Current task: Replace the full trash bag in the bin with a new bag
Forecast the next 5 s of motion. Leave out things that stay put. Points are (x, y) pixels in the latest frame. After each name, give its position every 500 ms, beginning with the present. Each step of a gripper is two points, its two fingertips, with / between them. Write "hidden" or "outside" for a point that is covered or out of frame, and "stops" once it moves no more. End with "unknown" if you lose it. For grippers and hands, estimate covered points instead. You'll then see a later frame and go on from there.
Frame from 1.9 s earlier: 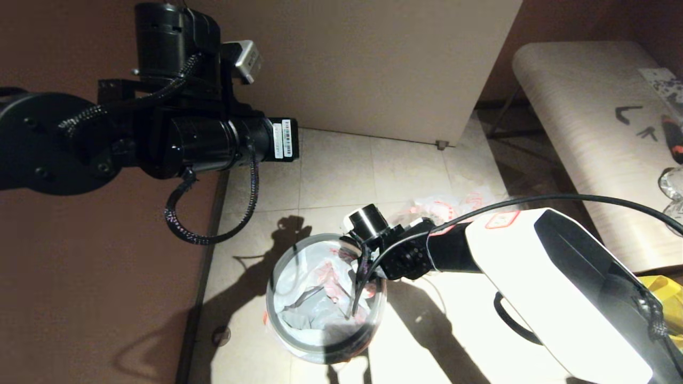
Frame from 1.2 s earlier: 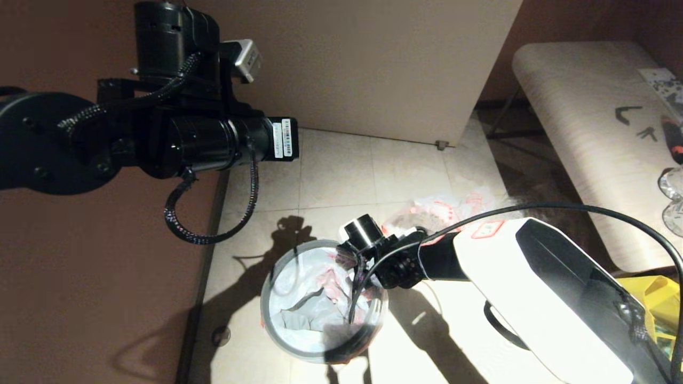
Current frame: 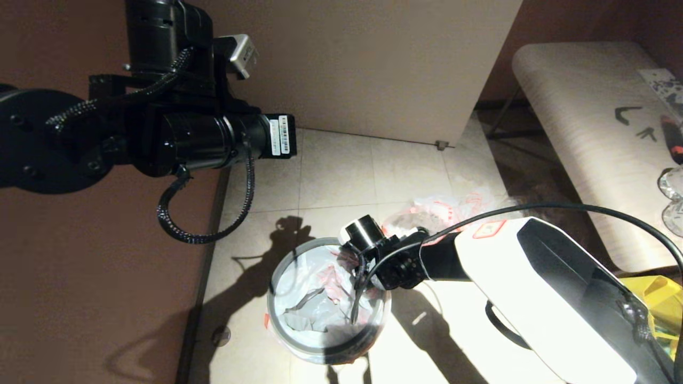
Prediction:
gray bin rim ring: (327, 298) (325, 302) (324, 306) (322, 310) (320, 314) (318, 314) (320, 308) stops

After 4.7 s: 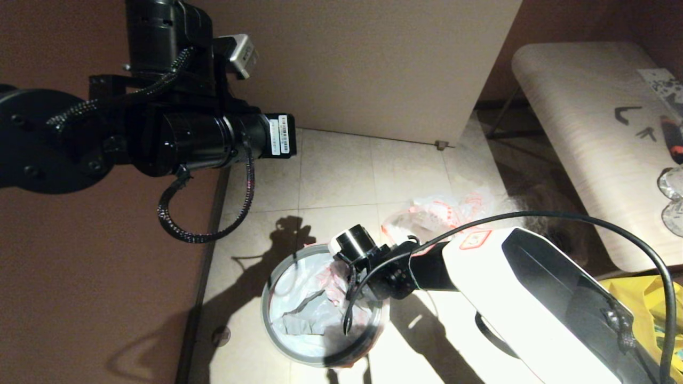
gray bin rim ring: (322, 305) (322, 305) (324, 307) (324, 307) (324, 307) (324, 307) (324, 307) (336, 303) (328, 305) stops
robot's left gripper: (287, 135)/(288, 135) (287, 135)/(288, 135) (284, 134)/(285, 134) (281, 199)/(282, 199) (280, 323)/(281, 323) (280, 344)/(280, 344) (275, 353)/(276, 353) (275, 357)/(275, 357) (271, 365)/(271, 365) (270, 323)/(271, 323) (279, 225)/(280, 225)
robot's right gripper: (373, 270)/(373, 270) (370, 274)/(374, 272) (358, 278)/(383, 263) (363, 283)/(392, 272) (377, 266)/(378, 266) (371, 278)/(372, 277) (368, 282)/(368, 282) (372, 284)/(372, 284) (368, 284)/(369, 284) (404, 244)/(405, 244) (475, 195)/(476, 195)

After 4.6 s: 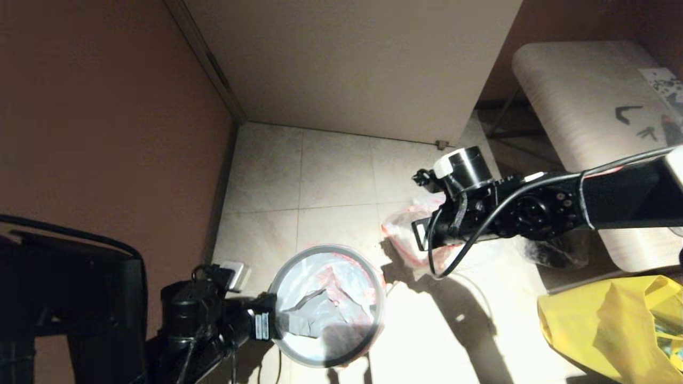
robot's left gripper: (271, 300)/(272, 300) (277, 219)/(278, 219) (204, 199)/(205, 200) (39, 192)/(41, 192) outside outside outside outside outside stops
robot's right gripper: (420, 232)/(421, 231) (488, 190)/(489, 190) (560, 192)/(561, 192) outside outside outside outside outside outside outside outside

